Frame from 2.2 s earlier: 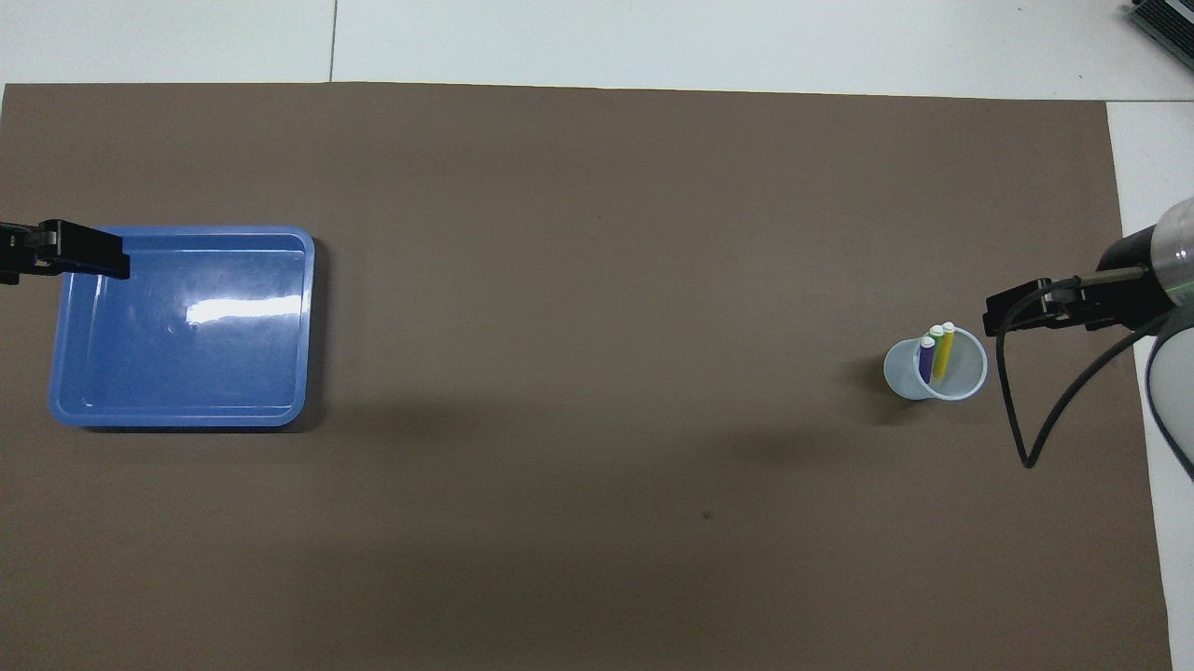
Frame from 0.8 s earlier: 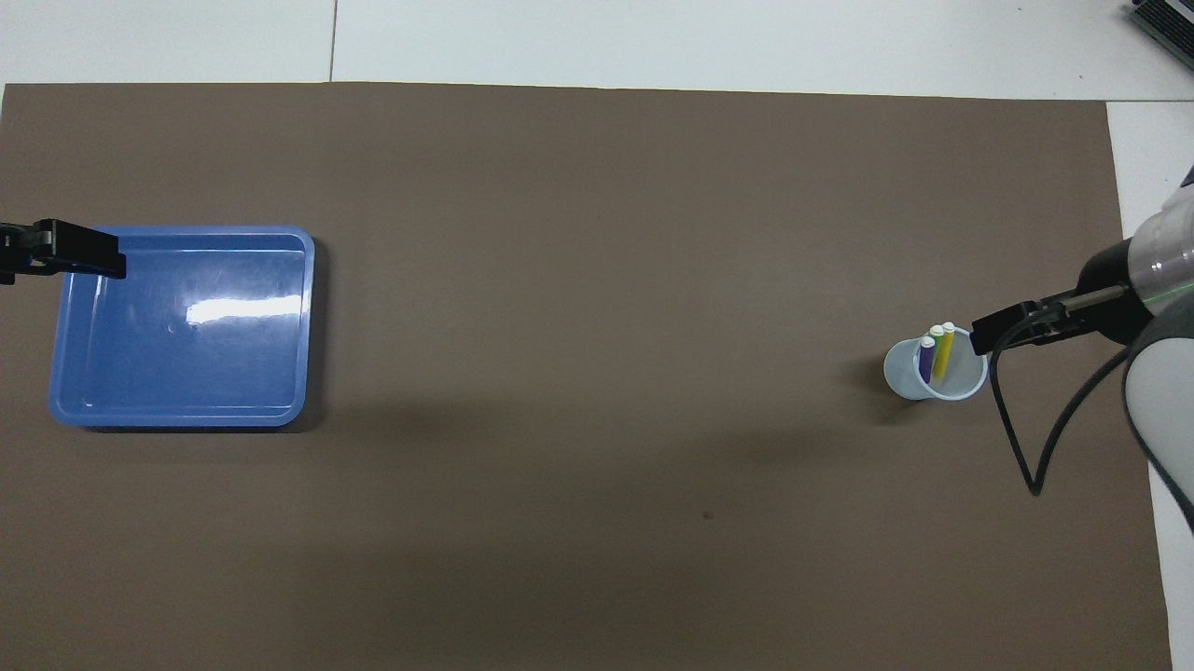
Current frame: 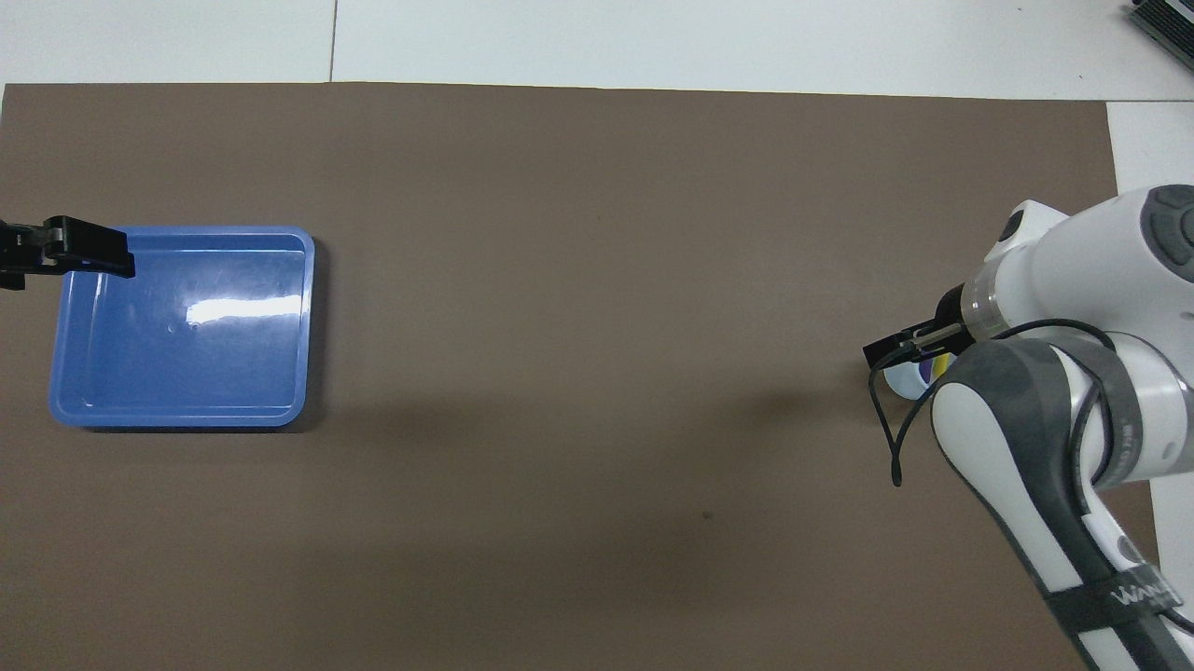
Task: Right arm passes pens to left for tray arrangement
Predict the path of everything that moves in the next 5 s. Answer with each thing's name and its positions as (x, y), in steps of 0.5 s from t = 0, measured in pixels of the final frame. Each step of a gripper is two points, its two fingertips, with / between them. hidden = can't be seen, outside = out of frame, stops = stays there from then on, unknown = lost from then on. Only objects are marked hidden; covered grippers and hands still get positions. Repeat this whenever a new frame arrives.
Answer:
green pen: (935, 354) hidden hidden hidden (937, 359) (955, 360) (963, 367) (881, 375) (773, 381) (656, 381) (575, 371)
purple pen: (925, 362) (925, 362) (925, 362) (927, 368) (937, 383) (950, 388) (953, 388) hidden hidden hidden hidden
robot's left gripper: (122, 264)/(18, 276) (142, 288)/(45, 303) (168, 296)/(71, 308) (212, 305)/(117, 319) (250, 317)/(160, 336) (257, 328)/(171, 352) (299, 320)/(233, 366) (351, 312)/(312, 385) (429, 299)/(412, 384) (455, 284)/(462, 375) (473, 296)/(488, 387)
robot's right gripper: (952, 334)/(878, 357) (952, 326)/(885, 355) (953, 332)/(891, 362) (941, 341)/(907, 359) (940, 349)/(928, 355) (949, 350)/(938, 357) (967, 353)/(955, 361) (929, 343)/(917, 353) (779, 364)/(765, 370) (658, 364)/(644, 364) (602, 343)/(589, 339)

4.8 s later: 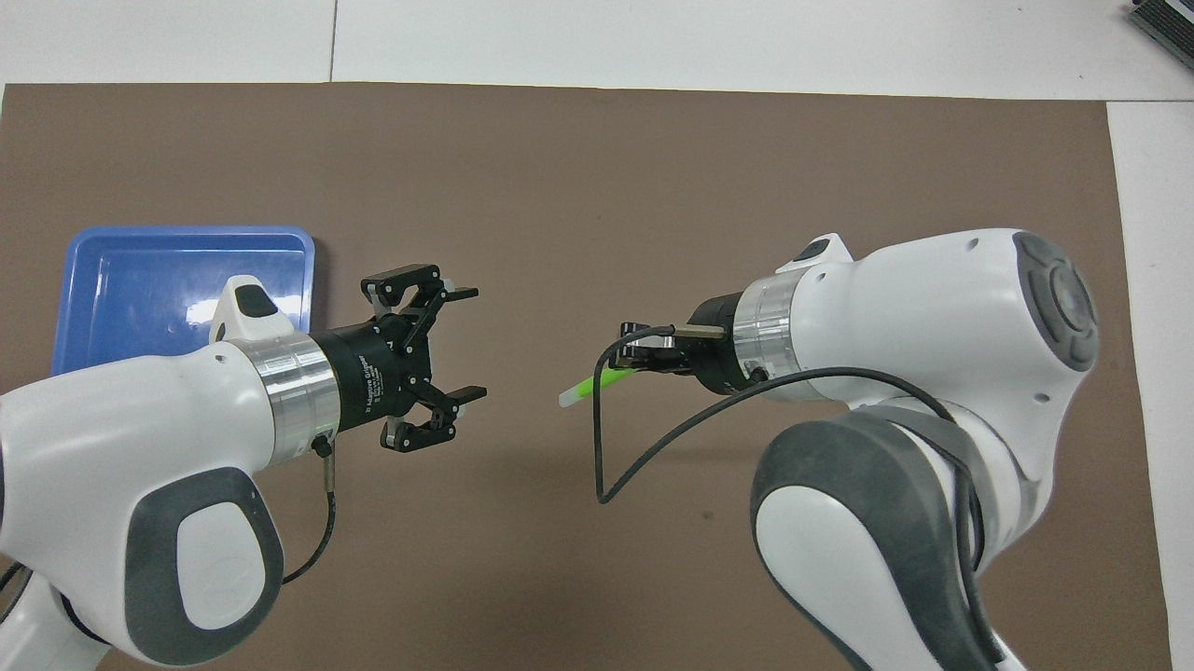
green pen: (608, 378) (532, 362) (524, 367) (526, 367) (526, 367) (524, 364) (523, 366) (521, 370) (478, 397) (399, 440) (275, 435)
robot's left gripper: (473, 295)/(484, 386) (477, 299)/(498, 388) (497, 317)/(517, 401) (496, 317)/(517, 395) (510, 322)/(528, 388) (523, 347)/(527, 362) (523, 348)/(527, 363) (523, 350)/(527, 366) (499, 373)/(497, 388) (409, 418)/(400, 427) (289, 423)/(276, 426)
robot's right gripper: (623, 356)/(609, 354) (560, 348)/(547, 344) (549, 356)/(535, 351) (550, 356)/(536, 352) (550, 356)/(536, 351) (551, 353)/(537, 348) (551, 353)/(537, 349) (568, 359)/(524, 344) (634, 383)/(559, 382) (760, 374)/(683, 401) (877, 321)/(814, 365)

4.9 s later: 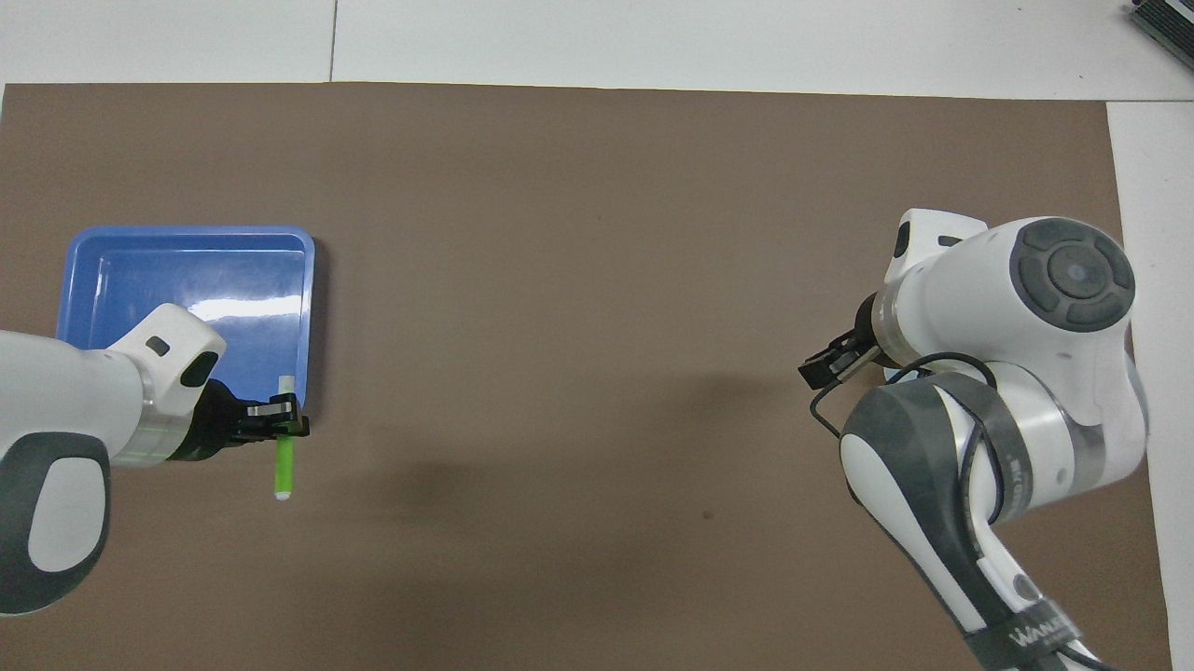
green pen: (284, 438) (222, 419) (236, 391) (254, 376) (255, 359) (254, 335) (256, 336) (264, 337) stops
robot's left gripper: (307, 424)/(295, 428) (240, 405)/(227, 405) (250, 381)/(237, 382) (268, 366)/(256, 367) (270, 354)/(258, 355) (268, 325)/(256, 326) (269, 327)/(257, 328) (289, 327)/(232, 329) (286, 324)/(227, 326) (277, 310)/(215, 321) (302, 273)/(247, 307)
robot's right gripper: (872, 322)/(807, 366) (887, 308)/(833, 355) (928, 313)/(886, 361) (950, 330)/(913, 371) (947, 333)/(916, 368) (943, 329)/(918, 357) (939, 331)/(922, 350) (939, 336)/(921, 354) (945, 337)/(917, 367) (922, 368)/(921, 368) (930, 341)/(909, 359)

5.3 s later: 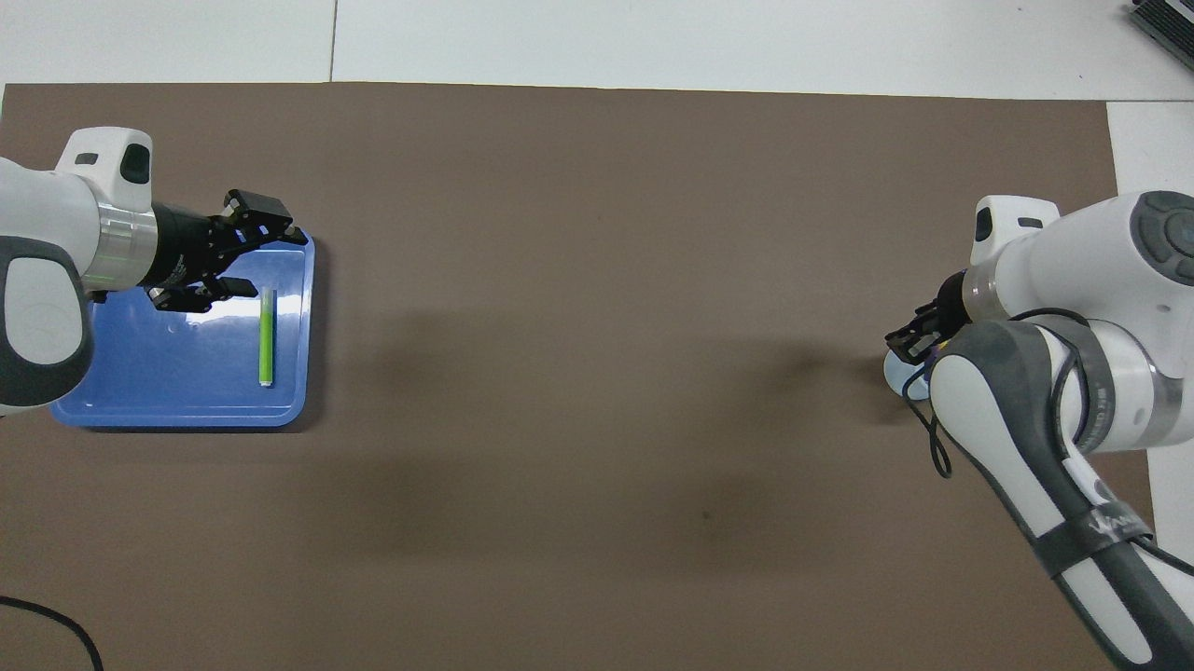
purple pen: hidden hidden hidden hidden hidden (934, 361) (943, 359) (879, 359) (743, 350) (569, 281) (494, 324)
robot's left gripper: (298, 238)/(252, 286) (280, 191)/(250, 257) (260, 178)/(235, 249) (259, 178)/(234, 249) (256, 174)/(229, 251) (251, 169)/(226, 247) (251, 168)/(226, 248) (253, 168)/(230, 249) (276, 171)/(257, 255) (348, 204)/(342, 295) (405, 225)/(413, 315)
robot's right gripper: (922, 318)/(894, 343) (917, 320)/(890, 344) (922, 319)/(895, 343) (923, 330)/(897, 354) (930, 341)/(909, 360) (926, 344)/(916, 352) (951, 340)/(941, 350) (914, 326)/(902, 339) (750, 321)/(737, 332) (619, 265)/(605, 269) (493, 333)/(476, 333)

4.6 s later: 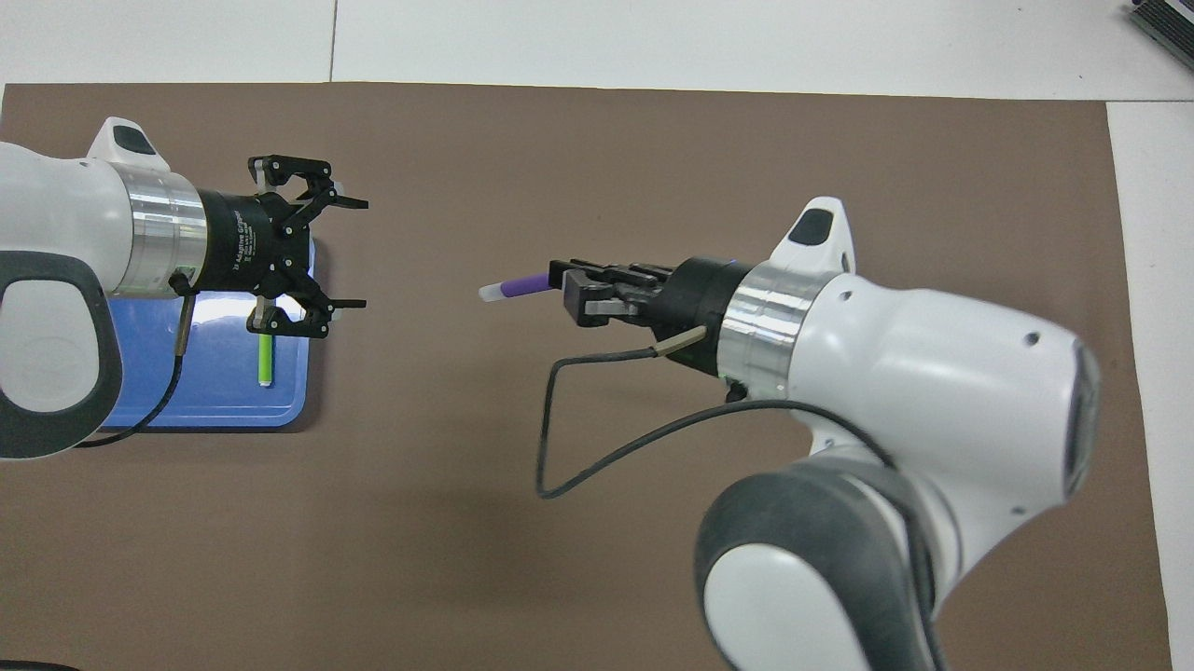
purple pen: (541, 283) (485, 331) (462, 353) (461, 354) (461, 354) (461, 355) (461, 365) (455, 375) (444, 379) (393, 376) (279, 383)
robot's left gripper: (357, 205)/(355, 297) (411, 227)/(418, 319) (408, 254)/(403, 348) (404, 289)/(387, 384) (404, 296)/(401, 386) (464, 340)/(457, 428) (457, 356)/(451, 426) (452, 373)/(451, 396) (449, 370)/(447, 390) (435, 365)/(432, 384) (284, 365)/(273, 379)
robot's right gripper: (590, 267)/(575, 270) (491, 338)/(475, 338) (493, 347)/(477, 347) (495, 345)/(479, 345) (496, 344)/(480, 344) (496, 345)/(480, 344) (495, 346)/(479, 346) (493, 352)/(476, 352) (491, 356)/(474, 356) (537, 361)/(461, 362) (710, 355)/(639, 382)

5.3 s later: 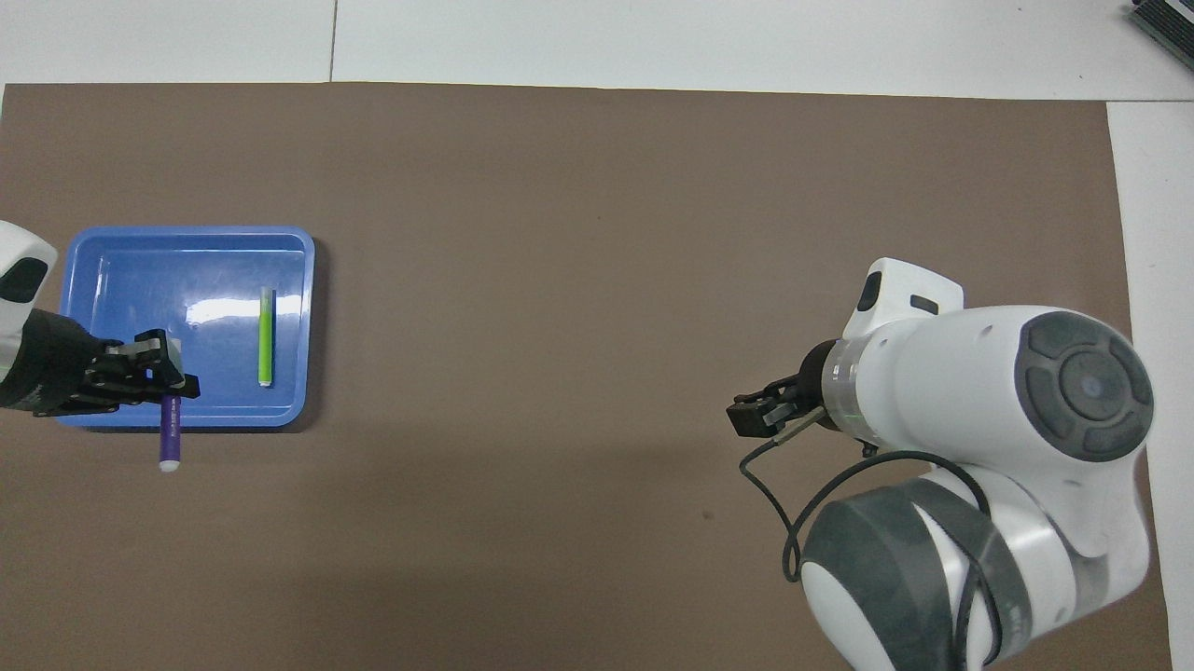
purple pen: (170, 406) (112, 383) (143, 350) (172, 343) (192, 339) (196, 337) stops
yellow pen: hidden hidden hidden hidden hidden hidden (933, 360) (935, 339) (938, 299) (843, 328) (778, 360)
robot's left gripper: (196, 384)/(181, 391) (133, 368)/(118, 370) (159, 337)/(145, 338) (189, 329)/(175, 330) (207, 326)/(195, 327) (210, 323)/(197, 324) (224, 317)/(174, 319) (217, 312)/(164, 315) (169, 291)/(103, 306) (167, 251)/(120, 311) (203, 221)/(196, 307)
robot's right gripper: (802, 366)/(729, 405) (918, 333)/(856, 380) (927, 328)/(876, 369) (934, 322)/(890, 359) (936, 327)/(902, 355) (934, 334)/(917, 349) (936, 336)/(926, 345) (967, 326)/(957, 336) (950, 279)/(941, 293) (817, 314)/(807, 326) (653, 359)/(639, 366)

